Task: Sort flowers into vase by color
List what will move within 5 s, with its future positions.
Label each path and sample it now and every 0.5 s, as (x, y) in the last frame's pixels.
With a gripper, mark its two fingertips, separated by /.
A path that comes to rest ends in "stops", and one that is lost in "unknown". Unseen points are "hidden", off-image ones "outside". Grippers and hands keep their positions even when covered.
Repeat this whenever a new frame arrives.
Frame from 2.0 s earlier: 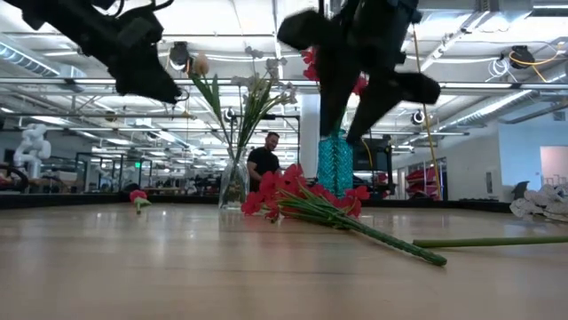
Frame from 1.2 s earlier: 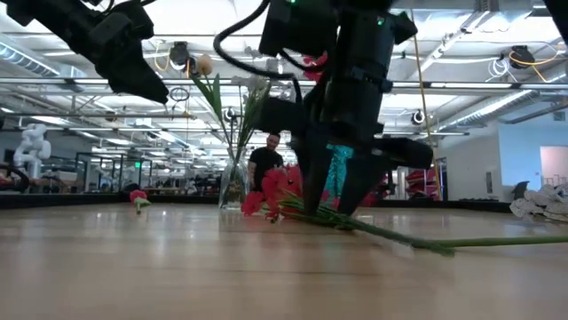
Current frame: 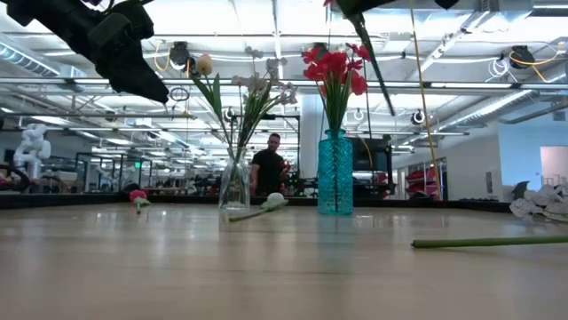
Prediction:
red flower bunch: (360, 27) (378, 27) (374, 29) (364, 30) (354, 32) (339, 38) (331, 45) (320, 57) (313, 65) (317, 64) (321, 62)
robot's left gripper: (167, 100)/(167, 93) (178, 86)/(179, 77) (182, 82)/(183, 73) (183, 88)/(185, 79) stops
robot's right gripper: (352, 12)/(353, 12) (379, 13)/(379, 13) (355, 51)/(355, 51) (283, 22)/(283, 23) (355, 15)/(355, 15) (339, 24)/(339, 24) (330, 48)/(330, 48) (318, 76)/(318, 76) (315, 95)/(315, 95) (313, 86)/(319, 89) (334, 58)/(341, 64)

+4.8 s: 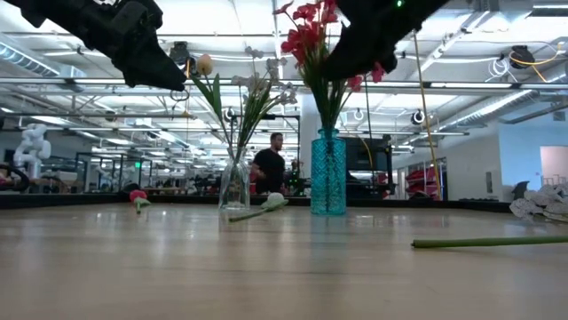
red tulip: (139, 200) (139, 200) (139, 200) (139, 200) (138, 200) (137, 201) (133, 157) (129, 114) (124, 63) (139, 17) (184, 22)
robot's left gripper: (183, 88)/(185, 79) (172, 100)/(180, 93) (137, 153)/(156, 149) (129, 187)/(150, 185) (121, 209)/(144, 209) (121, 213)/(130, 213) (93, 196)/(94, 196) (97, 133)/(97, 133) (131, 48)/(131, 48) outside outside
robot's right gripper: (322, 74)/(329, 79) (343, 34)/(348, 43) (384, 60)/(384, 61) (386, 60)/(386, 60) (396, 69)/(397, 69) (393, 66)/(393, 66) (393, 66)/(393, 66) (389, 63)/(390, 64) (365, 53)/(365, 54) outside outside

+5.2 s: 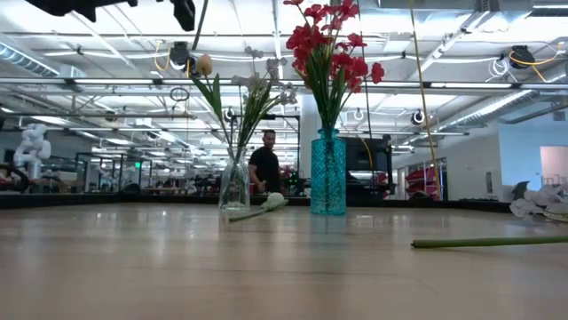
red tulip: (201, 23) (201, 23) (201, 24) (217, 32) hidden (365, 36) (310, 51) (327, 60) (347, 58) (340, 59) (334, 68)
robot's right gripper: outside outside outside outside outside outside outside (312, 7)/(312, 7) (355, 0)/(355, 0) (346, 9)/(346, 9) (339, 30)/(339, 30)

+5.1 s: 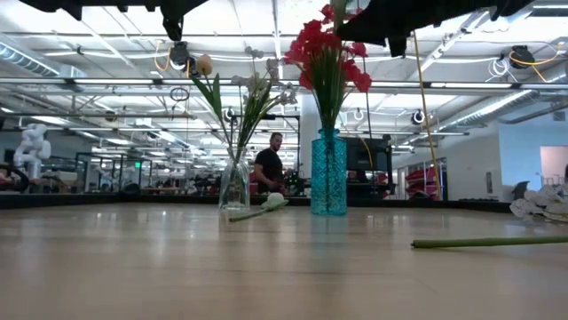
red flower bunch: (324, 69) (327, 60) (327, 60) (329, 59) stops
red tulip: (333, 71) (326, 78) (326, 82) (332, 78) stops
white tulip: (266, 206) (266, 206) (266, 206) (266, 206) (266, 206) (266, 206) (266, 206) (266, 206) (248, 207) (158, 212) (154, 214)
robot's left gripper: outside outside outside outside (216, 2)/outside (220, 49)/(221, 34) (257, 111)/(264, 105) (244, 206)/(256, 202) (228, 236)/(230, 236) (86, 218)/(86, 218) (54, 189)/(69, 186)
robot's right gripper: (336, 37)/(336, 37) (326, 73)/(326, 73) (325, 74)/(326, 75) (346, 47)/(350, 58) (378, 13)/(378, 16) (443, 81)/(443, 81) (495, 125)/(495, 125) (487, 102)/(487, 102) (483, 100)/(483, 100) (483, 100)/(483, 100) (474, 95)/(474, 95)

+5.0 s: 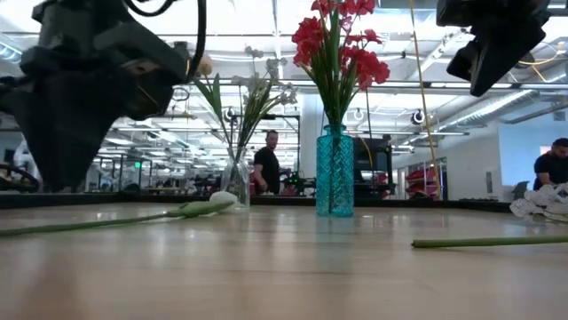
white tulip: (154, 214) (154, 214) (155, 214) (163, 205) (193, 147) (213, 57) (241, 52) (242, 59) (254, 68) (254, 73) (256, 88)
robot's left gripper: (54, 189)/(69, 186) (126, 191)/(146, 189) (169, 194)/(186, 192) (161, 227)/(169, 227) (177, 132)/(177, 131) (246, 1)/(246, 1) (253, 16)/(253, 15) (245, 41)/(245, 41) (255, 67)/(255, 67) (255, 70)/(256, 68) (244, 75)/(246, 67)
robot's right gripper: (474, 95)/(474, 95) (473, 94)/(473, 94) (473, 94)/(473, 94) (472, 93)/(472, 93) (465, 103)/(465, 103) (441, 99)/(441, 99) (427, 114)/(427, 114) (415, 109)/(415, 109) stops

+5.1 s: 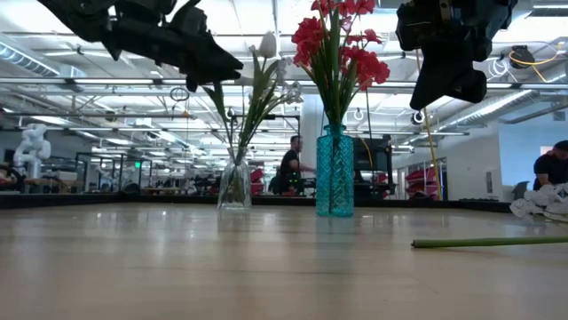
white flower bunch: (544, 204) (544, 204) (544, 204) (544, 204) (544, 204) (545, 204) (526, 197) (477, 124) (460, 43) hidden hidden
long green flower stem: (490, 242) (490, 242) (490, 242) (490, 242) (490, 242) (491, 243) (485, 235) (487, 189) (499, 200) (504, 225) (504, 225)
robot's left gripper: (240, 75)/(242, 66) (225, 26)/(225, 13) (220, 37)/(219, 25) (220, 38)/(219, 25) (220, 37)/(219, 25) (220, 37)/(219, 24) (220, 37)/(219, 26) (222, 27)/(221, 17) (224, 13)/(222, 2) outside outside
robot's right gripper: (413, 108)/(413, 108) (495, 135)/(495, 135) (566, 124)/(566, 124) outside outside outside outside (492, 150)/(492, 150) (454, 43)/(454, 44) outside outside

